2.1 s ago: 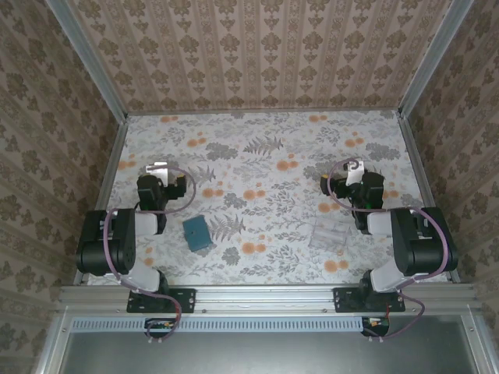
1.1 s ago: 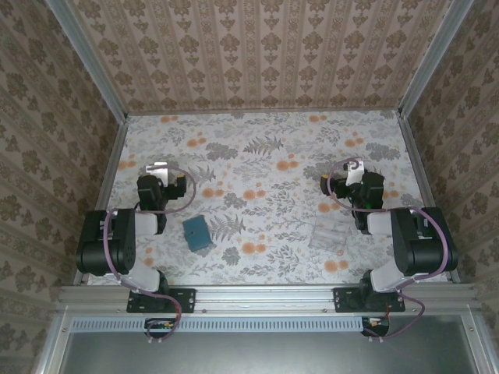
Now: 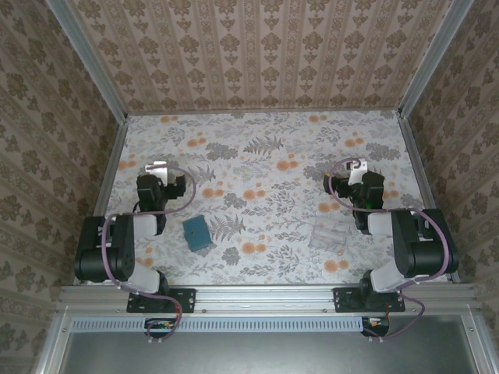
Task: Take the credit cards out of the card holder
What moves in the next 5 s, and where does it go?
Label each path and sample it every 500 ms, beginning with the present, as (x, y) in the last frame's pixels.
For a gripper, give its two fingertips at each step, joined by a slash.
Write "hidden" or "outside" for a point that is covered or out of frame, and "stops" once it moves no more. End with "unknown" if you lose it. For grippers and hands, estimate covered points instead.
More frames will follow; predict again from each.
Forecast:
clear plastic card stand: (329, 234) (329, 234) (329, 234) (329, 234) (328, 233) (326, 232) (308, 219) (273, 198) (265, 191) stops
robot's left gripper: (151, 175)/(178, 175) (152, 165)/(181, 165) (169, 183)/(195, 181) (171, 198)/(197, 193) (173, 200)/(198, 194) (173, 201)/(198, 195) (173, 212)/(198, 205) (175, 219)/(200, 210) (180, 222)/(204, 213) (183, 227)/(208, 219) (186, 230)/(208, 223)
robot's right gripper: (329, 174)/(354, 171) (331, 159)/(356, 160) (329, 183)/(343, 188) (346, 213)/(357, 218) (346, 228)/(353, 232) (346, 230)/(348, 231) (325, 212)/(326, 212) (287, 188)/(288, 188) (279, 184)/(281, 184) (274, 183)/(282, 183) (274, 177)/(283, 177)

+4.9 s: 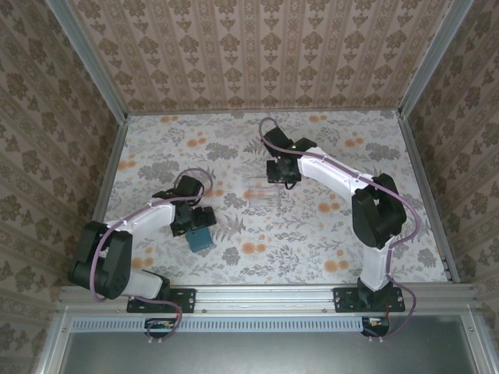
teal card holder: (197, 233) (206, 236) (232, 241) (254, 238) (257, 236) (257, 236) (258, 236) (259, 236) (259, 237) (259, 238) (263, 237)
robot's left gripper: (186, 229)/(210, 222) (194, 229)/(214, 225) (222, 235)/(242, 235) (247, 228)/(268, 229) (245, 221)/(269, 223) (247, 227)/(260, 228) (250, 231)/(260, 232) (253, 232)/(258, 232) (256, 232)/(256, 232) stops
robot's right gripper: (274, 178)/(283, 178) (280, 177)/(290, 178) (291, 185)/(299, 185) (303, 189)/(312, 189) (300, 194)/(309, 195) (292, 209)/(301, 210) (291, 212)/(300, 213) (286, 218)/(294, 219) (270, 228)/(278, 230) (266, 229)/(273, 231) (271, 229)/(275, 230)

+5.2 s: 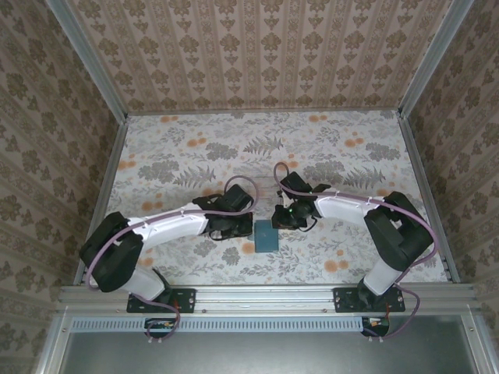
robot's left gripper: (248, 231)/(248, 230) (243, 236)/(249, 235) (245, 239)/(246, 239) stops
robot's right gripper: (275, 226)/(279, 226) (276, 224)/(284, 224) (267, 224)/(285, 222) (256, 230)/(283, 224) (258, 232)/(284, 226) (260, 232)/(285, 226) (260, 230)/(285, 223) (256, 232)/(281, 225) (259, 233)/(280, 227) (259, 232)/(280, 226) (264, 229)/(282, 224)

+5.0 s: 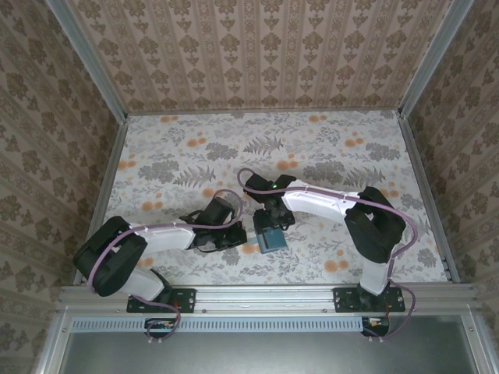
black credit card: (269, 236) (269, 237) (266, 234) (263, 230) stops
robot's left gripper: (245, 240)/(246, 240) (243, 241)/(243, 240) (239, 236)/(239, 235) (234, 228)/(235, 228) (233, 229)/(235, 229) (225, 228)/(232, 228) (242, 215)/(249, 214) (257, 220)/(261, 220) (251, 224)/(255, 223) (249, 226)/(251, 226) (249, 226)/(251, 226)
robot's right gripper: (264, 229)/(282, 224) (276, 222)/(286, 219) (288, 221)/(289, 221) (286, 217)/(290, 217) (287, 224)/(304, 221) (289, 224)/(306, 220) (281, 215)/(298, 212) (269, 218)/(276, 218) (269, 223)/(276, 224) (262, 222)/(267, 224) (266, 225)/(271, 226)

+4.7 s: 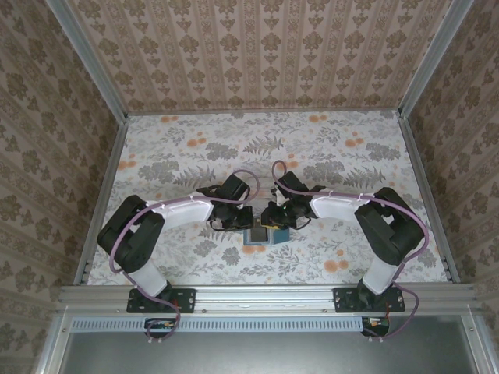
black credit card: (260, 229) (264, 229) (265, 229) (266, 229) (265, 229) (268, 228) (275, 228) (275, 229) (273, 228) (276, 218) (276, 199)
robot's left gripper: (249, 227)/(251, 226) (249, 227)/(251, 226) (252, 223)/(254, 223) (253, 227)/(255, 227) (253, 227)/(255, 227) (253, 227)/(255, 227) (252, 227)/(255, 227) (247, 227)/(253, 226) (240, 229)/(245, 228) (241, 231)/(243, 231) (239, 233)/(242, 232)
robot's right gripper: (262, 224)/(267, 225) (268, 224)/(274, 226) (269, 224)/(276, 225) (270, 224)/(277, 225) (268, 224)/(273, 226) (271, 223)/(272, 223) (282, 223)/(283, 223) (280, 223)/(283, 224) (275, 221)/(277, 222) (278, 215)/(279, 215) (277, 191)/(277, 191)

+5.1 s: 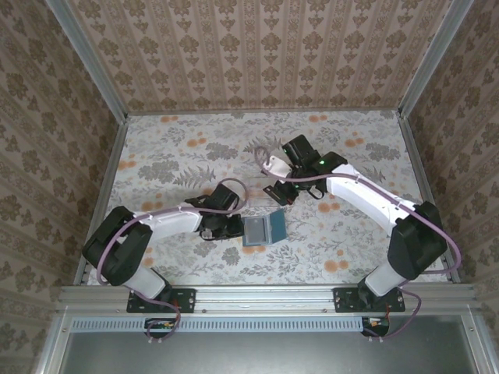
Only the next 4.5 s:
black credit card: (275, 196) (269, 192) (267, 194) stops
robot's right gripper: (275, 192)/(275, 191) (267, 189)/(267, 188) (261, 190)/(261, 190) (262, 195)/(262, 191) (263, 189)/(263, 185) (264, 191)/(264, 187) (262, 188)/(263, 183) (263, 187)/(263, 183) (264, 189)/(264, 185) (261, 180)/(264, 175)

